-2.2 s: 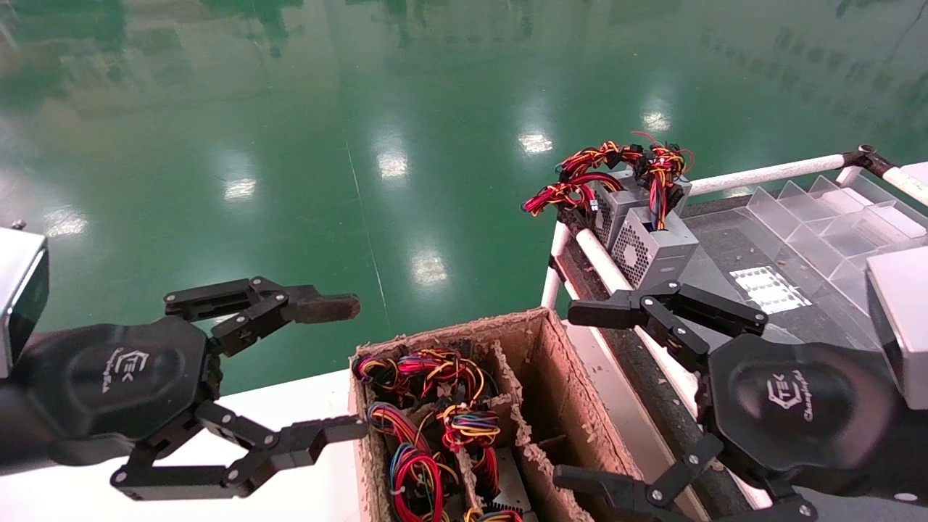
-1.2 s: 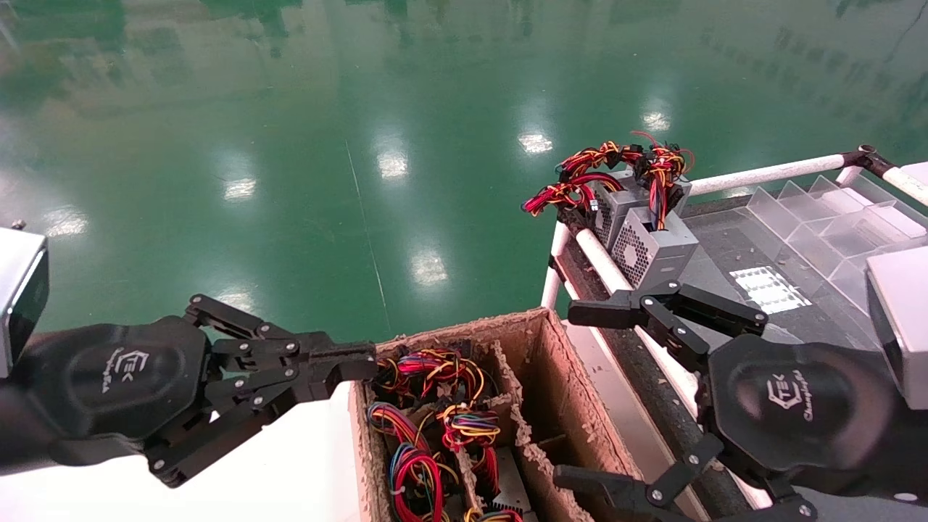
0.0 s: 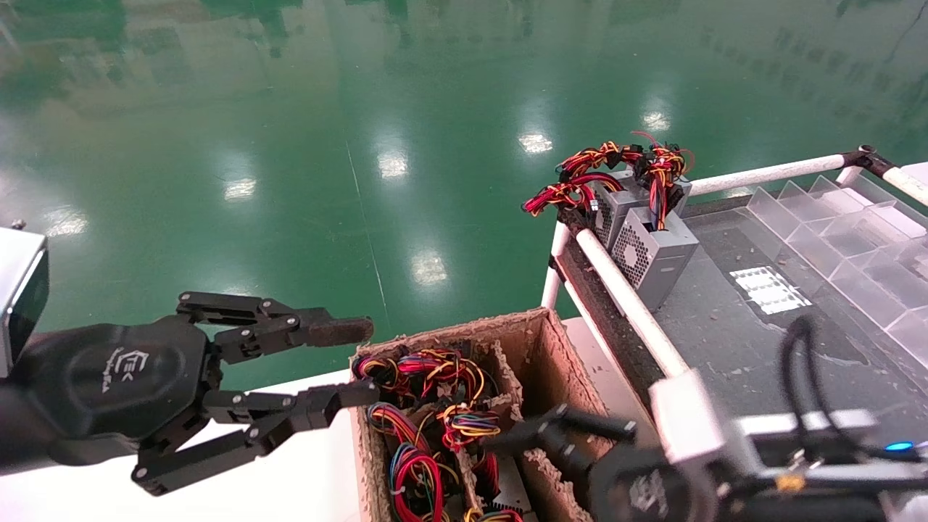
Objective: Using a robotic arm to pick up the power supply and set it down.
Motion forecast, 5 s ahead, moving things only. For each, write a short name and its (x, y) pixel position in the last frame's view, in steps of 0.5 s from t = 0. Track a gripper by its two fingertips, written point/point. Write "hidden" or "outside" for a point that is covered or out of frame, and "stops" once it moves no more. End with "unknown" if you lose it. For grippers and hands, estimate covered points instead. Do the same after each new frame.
robot's left gripper: (377, 378)/(376, 340) (366, 412)/(365, 314) (351, 439)/(352, 297) (346, 446)/(348, 294) stops
robot's right gripper: outside/(486, 474) outside outside outside outside outside outside outside outside (553, 339)/(555, 327) (718, 226)/(721, 217)

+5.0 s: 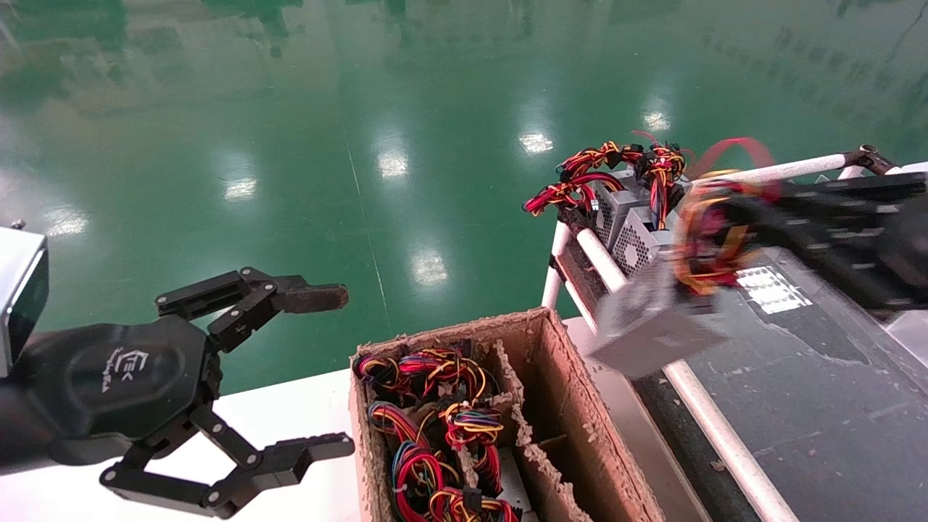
gray power supply with wires: (677, 284) (727, 290) (765, 300) (758, 316) (750, 302) (725, 269) (709, 262) (705, 252) (696, 239) (687, 226) (683, 221)
robot's right gripper: (718, 226)/(721, 217) (813, 222)/(818, 214) (798, 228)/(803, 222) (789, 238)/(793, 232) (773, 227)/(777, 222) (745, 198)/(749, 193) (721, 186)/(726, 181) (706, 170)/(710, 165) (690, 158)/(694, 153) (671, 146)/(676, 141) (662, 153)/(667, 149)

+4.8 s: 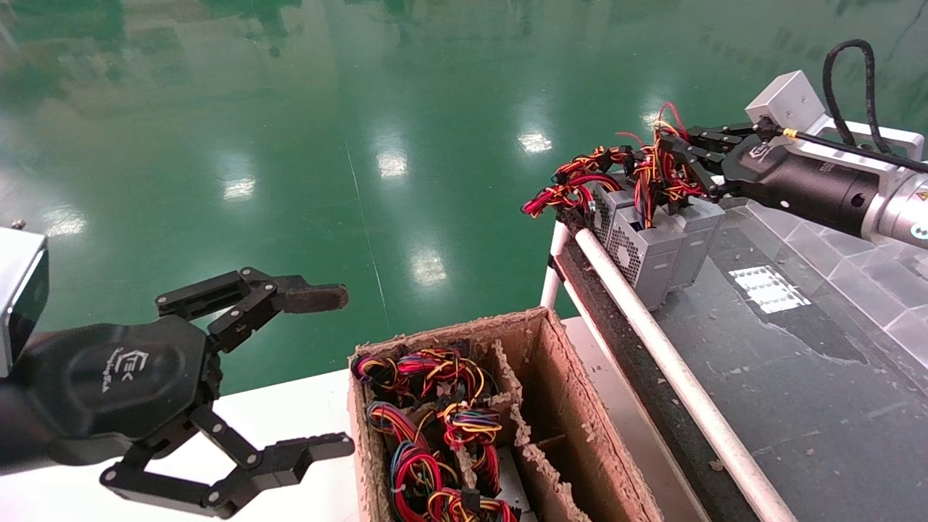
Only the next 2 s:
robot's right gripper: (662, 151)/(667, 147) (662, 155)/(668, 149) (670, 131)/(686, 116) (669, 107)/(705, 75) (639, 144)/(680, 97)

